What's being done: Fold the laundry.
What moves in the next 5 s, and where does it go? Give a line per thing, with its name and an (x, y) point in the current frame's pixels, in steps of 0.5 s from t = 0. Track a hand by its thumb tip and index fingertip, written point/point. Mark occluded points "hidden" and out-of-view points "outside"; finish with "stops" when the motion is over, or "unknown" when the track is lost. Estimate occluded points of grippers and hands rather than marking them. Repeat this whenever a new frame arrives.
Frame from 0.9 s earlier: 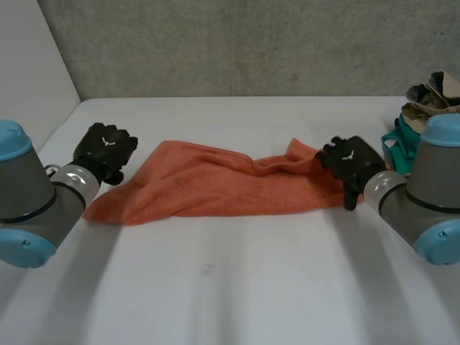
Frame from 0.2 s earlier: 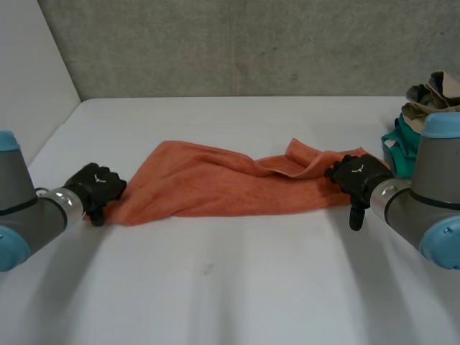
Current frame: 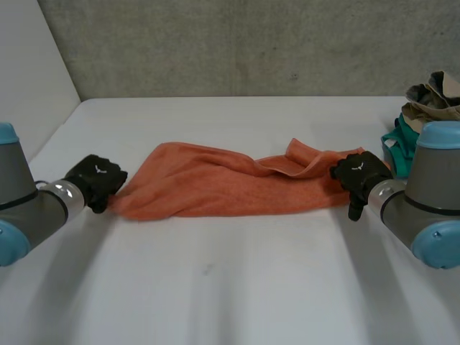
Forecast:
orange towel: (233, 182) (239, 180) (239, 176) (222, 193) (206, 181) (194, 174) (224, 160) (242, 73) (234, 176) (239, 178) (244, 165)
left robot hand: (100, 209)/(119, 190) (104, 175)/(112, 162) (73, 95)/(76, 75) (88, 118)/(91, 100) (105, 98)/(108, 78) (100, 75)/(101, 52) (98, 73)/(96, 52) outside (86, 162)/(85, 150) (71, 164)/(70, 150) (69, 133)/(72, 116)
right robot hand: (354, 218)/(333, 175) (350, 202)/(336, 184) (391, 123)/(387, 110) (375, 184)/(359, 153) (340, 238)/(324, 189) (338, 218)/(331, 185) (377, 131)/(369, 111) (396, 71)/(391, 47) (368, 227)/(360, 203) (400, 223)/(391, 203) (409, 147)/(396, 132)

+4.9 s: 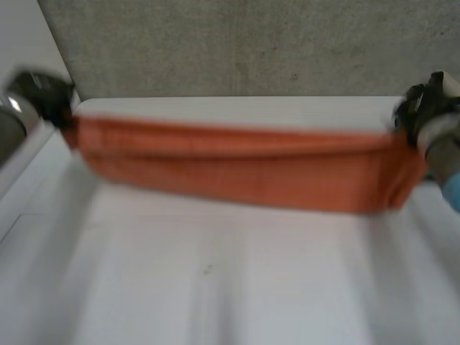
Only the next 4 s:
orange towel: (246, 164) (237, 171) (228, 178) (221, 184) (221, 185) (222, 186) (223, 186) (234, 198) (246, 202)
left robot hand: (69, 126)/(70, 109) (71, 162)/(77, 144) (73, 199)/(84, 179) (80, 235)/(96, 212) (97, 246)/(117, 222) (109, 236)/(128, 215) (129, 245)/(149, 217) (104, 245)/(122, 224) (110, 193)/(126, 174)
right robot hand: (410, 142)/(398, 127) (401, 166)/(389, 150) (391, 191)/(380, 173) (384, 212)/(372, 192) (383, 214)/(372, 194) (382, 216)/(371, 197) (385, 218)/(374, 199) (409, 251)/(380, 227) (408, 217)/(381, 193)

